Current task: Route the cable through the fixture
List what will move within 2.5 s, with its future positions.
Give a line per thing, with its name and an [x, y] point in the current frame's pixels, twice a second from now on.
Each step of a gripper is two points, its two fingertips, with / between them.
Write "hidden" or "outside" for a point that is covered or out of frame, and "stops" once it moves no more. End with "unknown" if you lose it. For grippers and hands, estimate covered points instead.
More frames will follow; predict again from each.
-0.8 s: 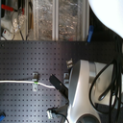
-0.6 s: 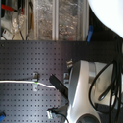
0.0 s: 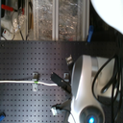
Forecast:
white cable: [61, 85] [61, 83] [61, 82] stops
robot's right gripper: [75, 53]/[76, 52] [72, 50]/[73, 49] [62, 50]/[63, 48] [61, 50]/[61, 49] [61, 51]/[61, 50] [59, 50]/[59, 49]

